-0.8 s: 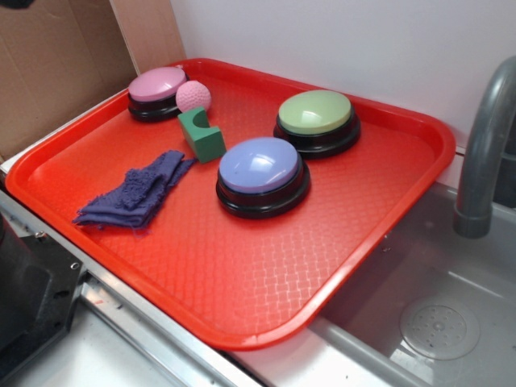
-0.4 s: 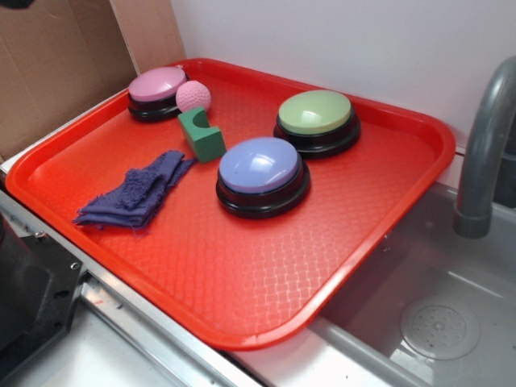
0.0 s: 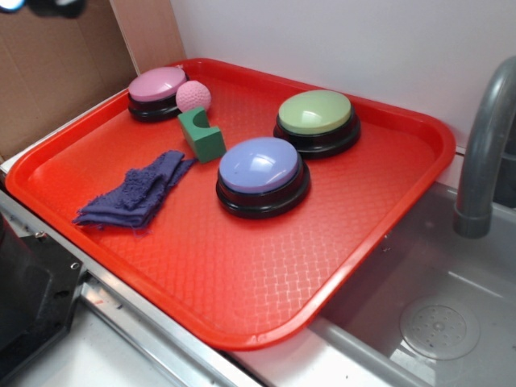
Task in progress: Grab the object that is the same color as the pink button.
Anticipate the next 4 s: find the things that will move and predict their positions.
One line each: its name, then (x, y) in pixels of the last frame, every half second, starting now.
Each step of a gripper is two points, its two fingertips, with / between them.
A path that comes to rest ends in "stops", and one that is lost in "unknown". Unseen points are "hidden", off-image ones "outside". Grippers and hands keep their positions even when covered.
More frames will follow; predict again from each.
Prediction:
pink dimpled ball: (193, 98) (193, 98) (193, 98) (193, 98) (202, 97) (202, 97) (186, 95) (148, 89) (125, 86)
robot's right gripper: (22, 13)/(73, 16) (83, 49)/(145, 36) (130, 91)/(187, 73) (155, 111)/(203, 86) (170, 116)/(215, 93) (180, 112)/(209, 97) (177, 109)/(202, 100) (132, 79)/(156, 79) (105, 98)/(120, 105)

